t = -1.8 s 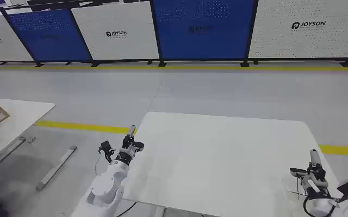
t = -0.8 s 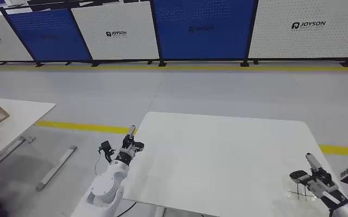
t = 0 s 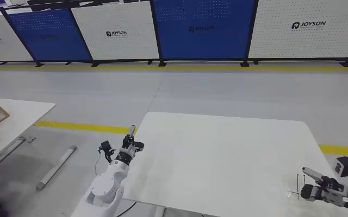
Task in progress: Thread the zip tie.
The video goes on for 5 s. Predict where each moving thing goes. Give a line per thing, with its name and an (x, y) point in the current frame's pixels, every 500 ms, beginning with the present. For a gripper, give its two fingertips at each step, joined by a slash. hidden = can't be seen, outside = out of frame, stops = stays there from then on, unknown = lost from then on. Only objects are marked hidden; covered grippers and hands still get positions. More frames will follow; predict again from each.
robot's right gripper: (304, 168)/(301, 191) (325, 167)/(321, 188) (327, 174)/(337, 198) (324, 174)/(336, 197) (310, 173)/(331, 194) (304, 180)/(329, 197) (303, 182)/(332, 199) (307, 184)/(330, 201) (313, 192)/(320, 197) (314, 192)/(318, 195) (315, 194)/(316, 195)

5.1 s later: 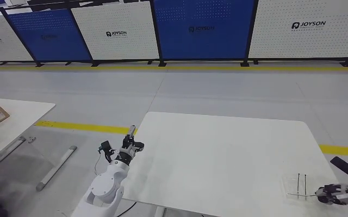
black zip tie: (302, 195) (304, 193) (304, 189) (304, 185) (274, 171) (262, 171) (248, 170) (233, 169) (220, 161) stops
robot's left gripper: (140, 142)/(133, 123) (140, 141)/(133, 123) (140, 142)/(133, 123) (140, 142)/(133, 123) (140, 142)/(133, 123) (140, 141)/(133, 123) (140, 141)/(133, 123) (140, 142)/(133, 123) (140, 142)/(133, 123) (149, 137)/(145, 120) (173, 155)/(178, 141)
robot's right gripper: (316, 194)/(316, 194) (318, 192)/(318, 193) (324, 185)/(325, 185) (321, 187)/(322, 187) (287, 167)/(287, 168) (278, 172)/(278, 172) (247, 169)/(247, 169) (243, 168)/(243, 168) (230, 161)/(230, 161) stops

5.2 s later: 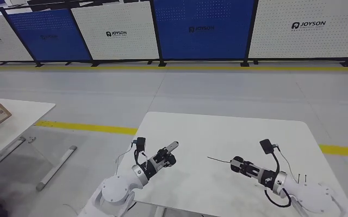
black zip tie: (220, 161) (226, 161) (226, 161) (223, 156) (220, 151) (219, 151) (219, 151) (211, 154) stops
robot's left gripper: (173, 155)/(178, 141) (173, 155)/(178, 141) (175, 152)/(179, 140) (192, 170)/(201, 161) (201, 164)/(208, 153) (202, 163)/(211, 153) (209, 158)/(218, 145) (209, 158)/(218, 145) (207, 153)/(216, 141) (208, 154)/(216, 142) (212, 153)/(217, 147)
robot's right gripper: (230, 161)/(230, 161) (236, 160)/(236, 160) (236, 160)/(236, 160) (236, 160)/(236, 160) (229, 150)/(229, 151) (228, 150)/(228, 150) (228, 150)/(228, 150) (221, 152)/(221, 153) stops

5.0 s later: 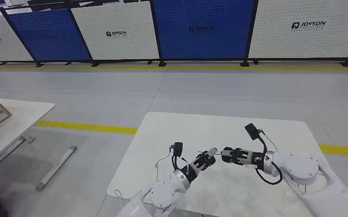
black zip tie: (210, 154) (211, 154) (211, 153) (211, 153) (211, 153) (211, 153) (211, 154) (209, 153) (204, 146) (195, 123) (191, 120)
robot's left gripper: (212, 153)/(217, 147) (215, 153)/(218, 148) (218, 152)/(218, 152) (217, 152)/(218, 150) (216, 154)/(219, 150) (215, 153)/(218, 150) (217, 151)/(217, 151) (213, 149)/(213, 149) (212, 149)/(212, 149) (197, 114)/(197, 114) (192, 111)/(192, 111)
robot's right gripper: (221, 152)/(221, 153) (221, 152)/(221, 153) (221, 152)/(221, 153) (221, 152)/(221, 153) (221, 152)/(221, 153) (221, 152)/(221, 153) (220, 152)/(221, 153) (229, 144)/(237, 157) (233, 144)/(241, 159) stops

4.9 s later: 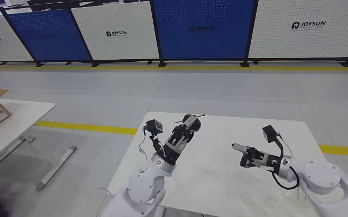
black zip tie: (190, 119) (194, 126) (194, 128) (193, 129) (192, 129) (205, 147) (213, 162) (215, 163) (206, 167) (206, 164) (202, 150)
robot's left gripper: (195, 114)/(195, 113) (194, 118)/(194, 118) (212, 145)/(212, 145) (212, 145)/(212, 145) (199, 125)/(199, 125) (213, 140)/(213, 140) (220, 161)/(220, 161) (225, 163)/(225, 163) (210, 165)/(210, 165) (213, 162)/(213, 162) (210, 147)/(210, 147)

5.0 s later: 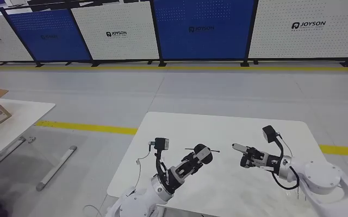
black zip tie: (202, 150) (216, 166) (218, 167) (219, 167) (221, 168) (222, 165) (221, 163) (225, 171) (223, 168) stops
robot's left gripper: (210, 147)/(210, 147) (223, 164)/(223, 164) (225, 164)/(225, 164) (216, 152)/(216, 152) (228, 166)/(228, 166) (230, 164)/(230, 164) (228, 162)/(228, 162) (232, 171)/(232, 171) (230, 167)/(230, 167) stops
robot's right gripper: (233, 144)/(241, 159) (233, 144)/(241, 159) (233, 144)/(241, 159) (233, 144)/(241, 159) (233, 144)/(241, 159) (233, 144)/(241, 159) (233, 144)/(241, 159) (233, 144)/(241, 159) (233, 144)/(241, 159) (245, 141)/(259, 156) (257, 148)/(278, 163)

